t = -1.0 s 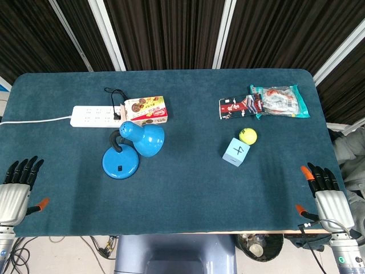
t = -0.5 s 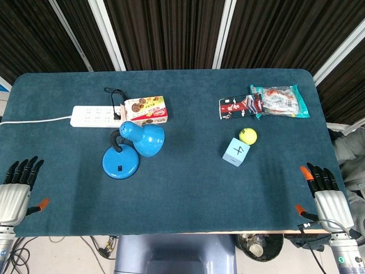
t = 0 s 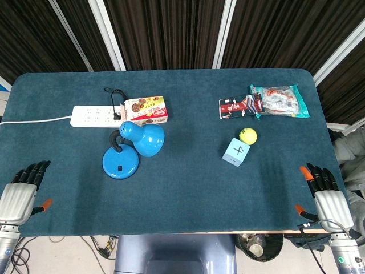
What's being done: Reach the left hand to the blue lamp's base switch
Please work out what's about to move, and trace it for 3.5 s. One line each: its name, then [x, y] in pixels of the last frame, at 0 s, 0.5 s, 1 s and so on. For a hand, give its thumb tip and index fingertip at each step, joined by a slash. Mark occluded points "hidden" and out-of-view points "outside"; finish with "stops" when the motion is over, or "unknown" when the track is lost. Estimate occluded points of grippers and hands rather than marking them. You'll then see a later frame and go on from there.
left robot hand: [51, 199]/[50, 161] [80, 186]/[89, 162] [102, 187]/[110, 165] [110, 188]/[118, 166] [112, 190]/[120, 167] [112, 192]/[120, 169] [106, 190]/[114, 162] [99, 186]/[104, 150]

